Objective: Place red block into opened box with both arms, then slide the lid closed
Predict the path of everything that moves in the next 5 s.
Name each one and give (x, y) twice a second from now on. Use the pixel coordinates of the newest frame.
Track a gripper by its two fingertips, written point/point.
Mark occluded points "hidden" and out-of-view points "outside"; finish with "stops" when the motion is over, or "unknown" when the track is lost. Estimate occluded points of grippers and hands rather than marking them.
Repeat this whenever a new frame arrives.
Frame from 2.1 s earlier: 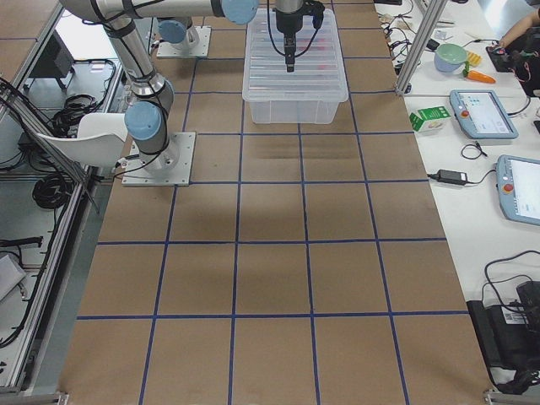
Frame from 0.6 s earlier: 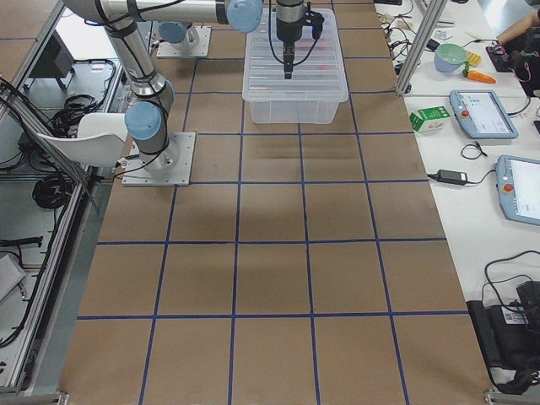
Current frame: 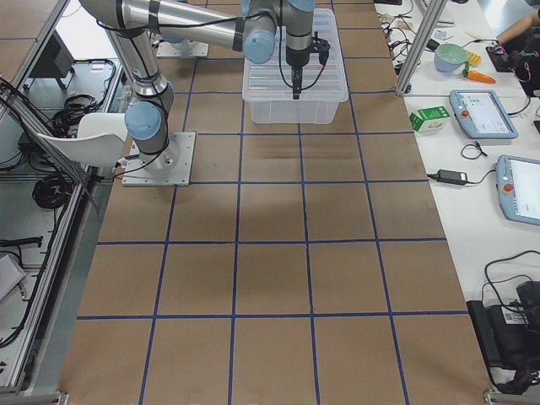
clear plastic box lid: (294, 53) (294, 53) (294, 53) (295, 54) (295, 57) (295, 66) (295, 76) (295, 84) (294, 87) stops
robot's left gripper: outside outside outside outside outside outside outside outside outside (300, 1)/(301, 10) (297, 12)/(298, 20)
robot's right gripper: (297, 85)/(298, 101) (297, 94)/(298, 110) (297, 96)/(298, 113) (297, 98)/(300, 114) (298, 103)/(302, 119) (300, 114)/(305, 131) (299, 125)/(306, 142) (299, 133)/(307, 151) (298, 140)/(306, 159) (299, 138)/(307, 157) (301, 112)/(308, 131)

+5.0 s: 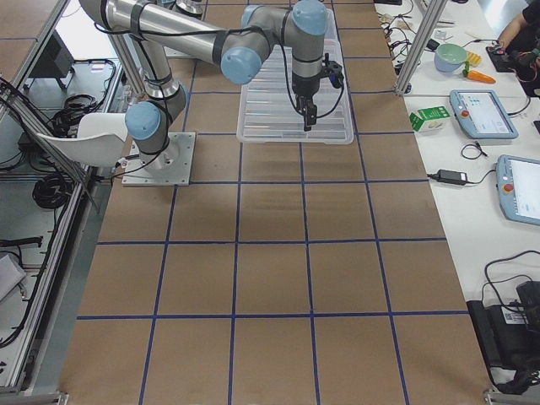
robot's left gripper: (297, 12)/(298, 20) (297, 16)/(298, 24) (296, 20)/(296, 27) (295, 23)/(296, 27) (300, 10)/(300, 13) outside outside (300, 3)/(300, 6) (294, 29)/(294, 33) (291, 41)/(291, 45) (291, 49)/(291, 53)
robot's right gripper: (301, 112)/(308, 131) (295, 82)/(300, 102) (296, 67)/(298, 85) (299, 51)/(299, 67) stops

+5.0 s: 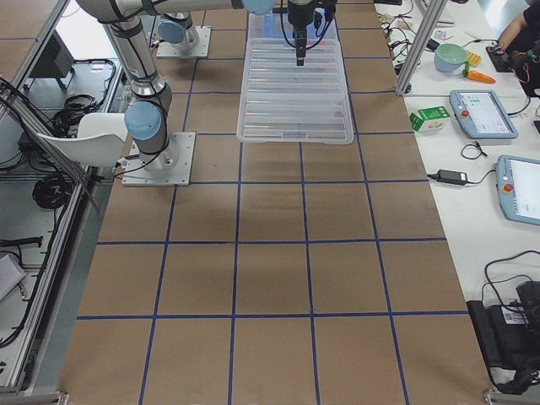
clear plastic box lid: (294, 89) (294, 89) (294, 89) (294, 89) (294, 89) (294, 89) (294, 89) (295, 85) (296, 76) (297, 66) (296, 61)
robot's left gripper: (291, 49)/(291, 53) (291, 52)/(291, 56) (294, 40)/(294, 50) (297, 8)/(298, 18) outside outside outside stops
robot's right gripper: (300, 49)/(301, 65) (301, 55)/(302, 72) (301, 75)/(304, 94) (298, 99)/(300, 120) (300, 133)/(301, 154) (293, 147)/(293, 168) (288, 149)/(288, 170) (290, 142)/(290, 162) (293, 130)/(293, 149) (297, 116)/(296, 133) (299, 104)/(298, 121)

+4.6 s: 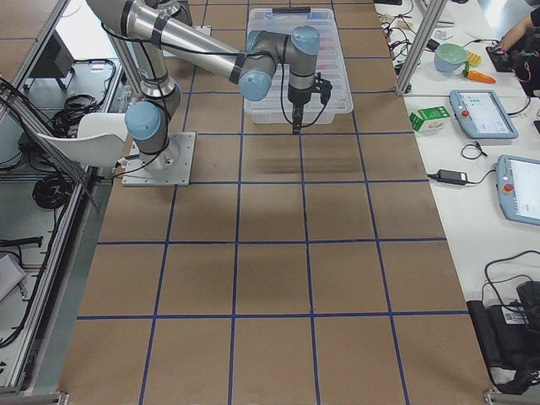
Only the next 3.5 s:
clear plastic box lid: (297, 65) (296, 60) (296, 55) stops
robot's right gripper: (297, 113)/(296, 131) (299, 103)/(298, 120) (298, 100)/(298, 116) (298, 98)/(299, 113) (303, 87)/(304, 102) (291, 60)/(292, 75) (286, 50)/(286, 65) (288, 48)/(287, 63)

